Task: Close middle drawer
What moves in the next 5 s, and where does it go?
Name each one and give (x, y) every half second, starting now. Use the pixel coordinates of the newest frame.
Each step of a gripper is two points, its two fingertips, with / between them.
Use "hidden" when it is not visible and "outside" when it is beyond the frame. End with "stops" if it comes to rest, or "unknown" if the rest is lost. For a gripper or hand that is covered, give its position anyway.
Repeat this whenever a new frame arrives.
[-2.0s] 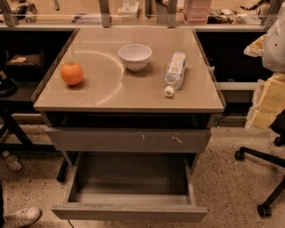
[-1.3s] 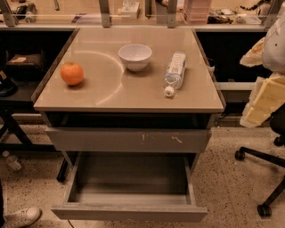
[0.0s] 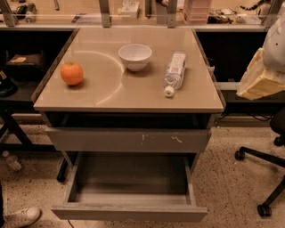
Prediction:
robot gripper: (238, 90)/(238, 94) (234, 127)/(235, 131) (230, 163)/(231, 167) (225, 192)/(226, 196) (217, 206)/(218, 211) (200, 217)/(201, 219) (183, 226)/(185, 226) (175, 226)/(177, 226) (170, 225)/(172, 226) (167, 220)/(169, 223) (168, 212)/(171, 215)

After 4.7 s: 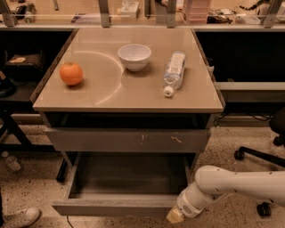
gray drawer: (130, 184) (130, 181) (130, 179) (131, 177) (131, 172) (131, 171) (131, 171) (131, 171) (131, 171) (131, 171) (131, 168)
robot gripper: (167, 217)/(170, 220) (169, 209)/(171, 212) (169, 207)/(171, 210) (171, 202)/(173, 205) (176, 188)/(178, 191) (178, 180)/(179, 184) (182, 186)/(183, 189) (185, 196)/(187, 200) (185, 200)/(187, 204) (183, 191)/(184, 194) (181, 183)/(182, 186)

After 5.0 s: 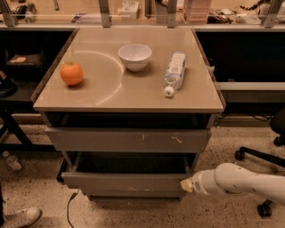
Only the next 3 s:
gray drawer: (131, 168) (131, 165) (131, 162) stops
robot gripper: (181, 183)/(182, 186) (181, 178)/(182, 181) (182, 173)/(183, 177) (182, 170)/(183, 174) (183, 171)/(184, 175) (194, 183)/(195, 187) (224, 215)/(225, 220)

